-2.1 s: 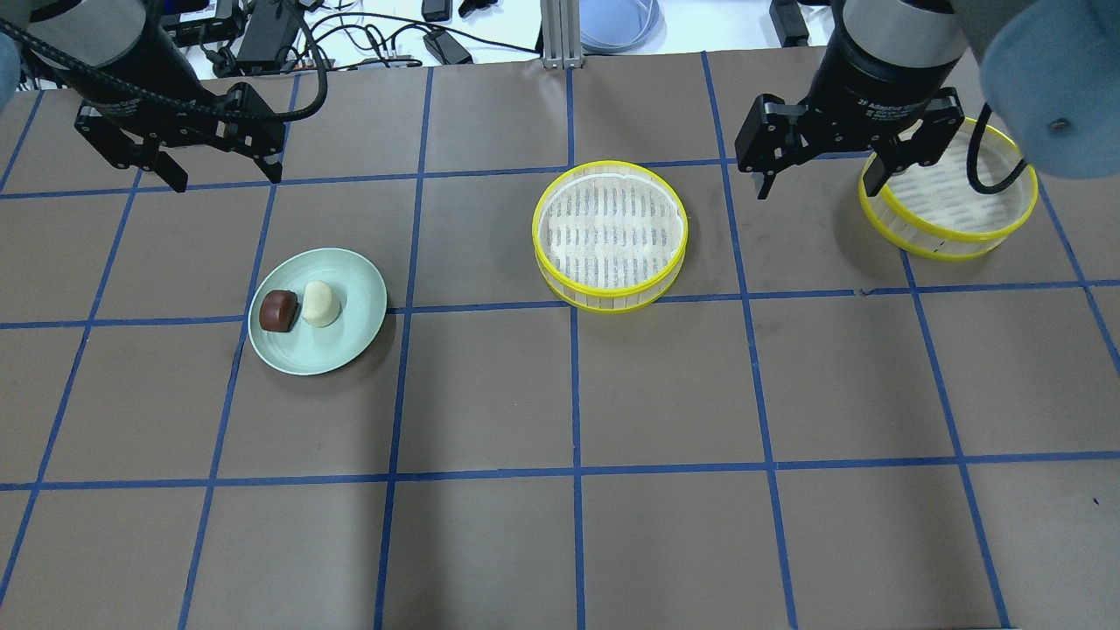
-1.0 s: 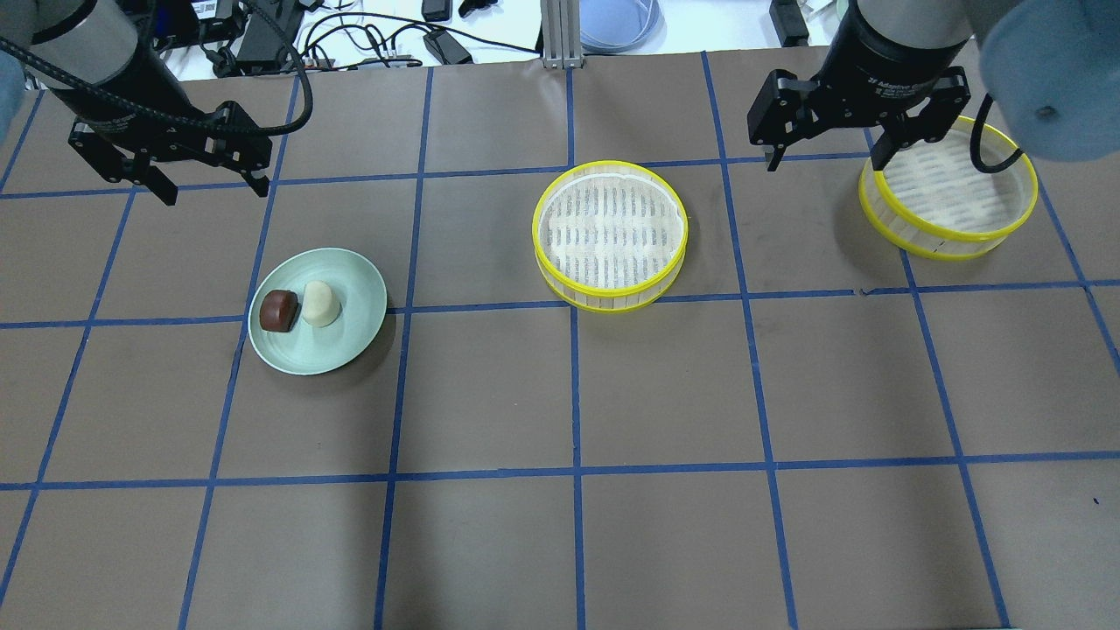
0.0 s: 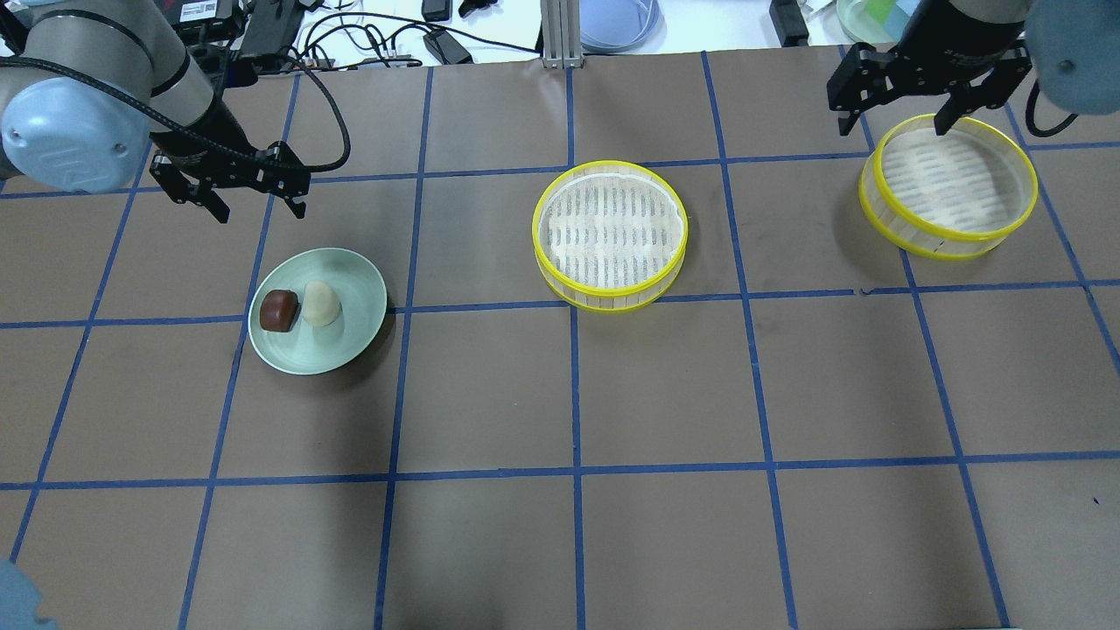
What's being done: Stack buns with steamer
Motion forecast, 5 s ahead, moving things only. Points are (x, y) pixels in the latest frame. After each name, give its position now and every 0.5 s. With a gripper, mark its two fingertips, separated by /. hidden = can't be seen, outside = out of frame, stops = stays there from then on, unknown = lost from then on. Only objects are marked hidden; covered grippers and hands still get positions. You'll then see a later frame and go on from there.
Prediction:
white bun: (320, 303) (320, 303) (320, 303) (320, 303) (322, 298) (334, 257) (362, 215) (462, 164) (523, 176) (548, 199) (561, 213)
yellow-rimmed steamer tray: (947, 187) (947, 187) (947, 187) (947, 187) (947, 187) (947, 187) (947, 187) (947, 189) (950, 176) (917, 146) (889, 131)
robot's left gripper: (231, 219)/(301, 213) (253, 244)/(318, 238) (274, 268)/(334, 263) (289, 283)/(345, 278) (308, 302)/(347, 299) (322, 287)/(328, 287) (359, 202)/(364, 199) (459, 149)/(462, 146) (522, 172)/(525, 169) (546, 191)/(549, 187) (548, 220)/(572, 191)
robot's right gripper: (846, 128)/(934, 129) (941, 110)/(1019, 101) (1001, 146)/(1067, 139) (1004, 172)/(1058, 169) (1005, 180)/(1056, 177) (1011, 185)/(1040, 184) (1016, 186)/(1031, 186) (1023, 184)/(1028, 184) (1036, 172)/(1042, 172) (1005, 136)/(1011, 137) (965, 124)/(971, 124)

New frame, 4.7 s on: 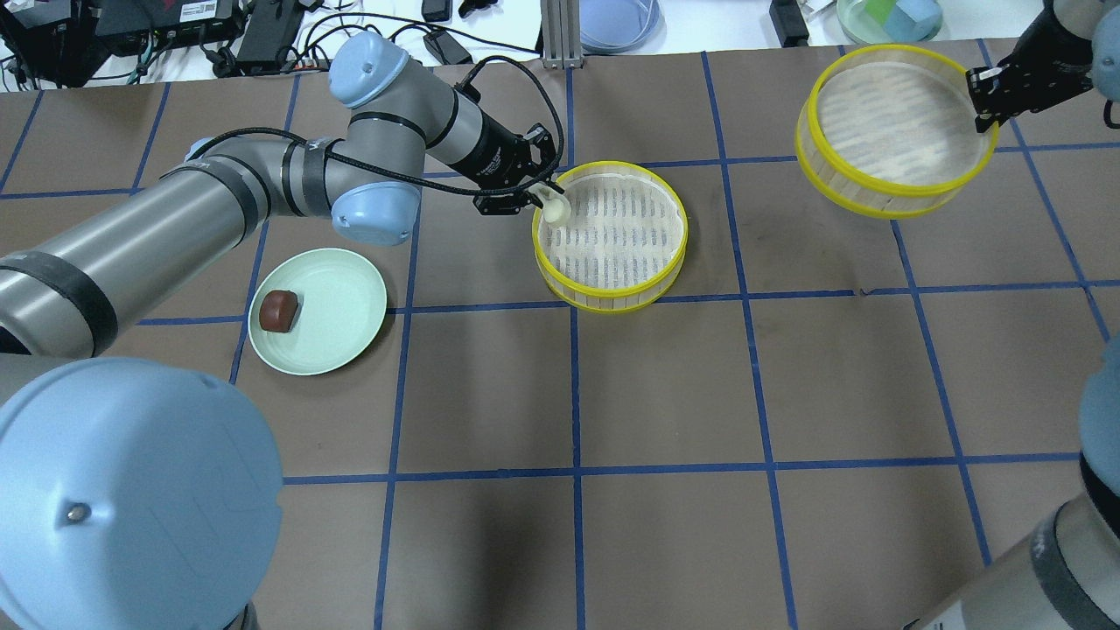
white bun: (555, 207) (565, 218) (575, 230) (576, 233) (574, 233) hidden hidden hidden hidden hidden hidden
brown bun: (278, 310) (278, 310) (278, 310) (278, 310) (278, 310) (278, 310) (278, 310) (278, 310) (278, 310) (280, 305) (293, 261)
yellow-rimmed steamer tray: (896, 131) (884, 130) (872, 130) (782, 130) (678, 134) (636, 160) (603, 185) (605, 203) (607, 211) stops
robot's left gripper: (551, 201)/(558, 193) (550, 226)/(581, 186) (556, 233)/(594, 182) (487, 191)/(529, 142) (336, 196)/(393, 168) (245, 248)/(307, 248) (258, 293)/(313, 300) (257, 292)/(310, 301) (262, 299)/(300, 306) (278, 302)/(287, 303) (286, 255)/(292, 255)
robot's right gripper: (983, 125)/(989, 125) (962, 126)/(968, 126) (961, 126)/(967, 126) (913, 116)/(919, 116) (752, 147)/(758, 148) (681, 190)/(687, 192) (684, 200)/(690, 201) (688, 215)/(693, 217) (688, 223)/(694, 225) stops

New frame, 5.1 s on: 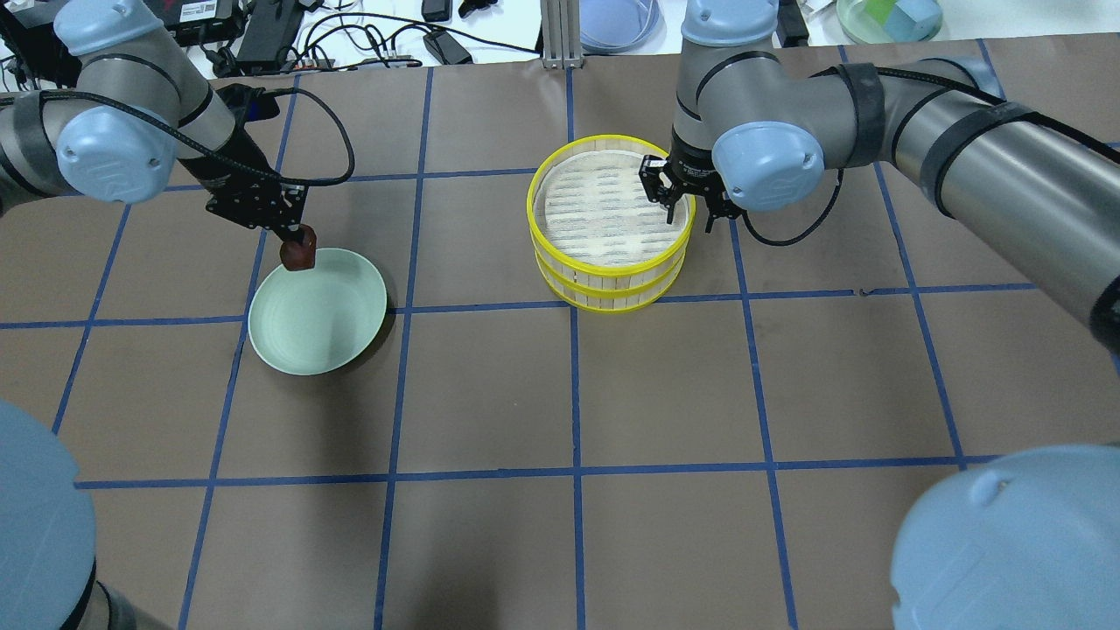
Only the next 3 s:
brown bun: (297, 248) (395, 190) (495, 155) (543, 177) (557, 197) stops
robot's left gripper: (296, 242)/(302, 241) (388, 181)/(393, 179) (485, 148)/(488, 144) (546, 166)/(549, 162) (541, 195)/(562, 170) (505, 181)/(551, 129) (371, 165)/(429, 134)
robot's right gripper: (678, 220)/(704, 226) (672, 181)/(744, 196) (703, 166)/(793, 173) (743, 176)/(839, 167) (782, 168)/(879, 157) (779, 164)/(878, 154) (756, 167)/(857, 160)

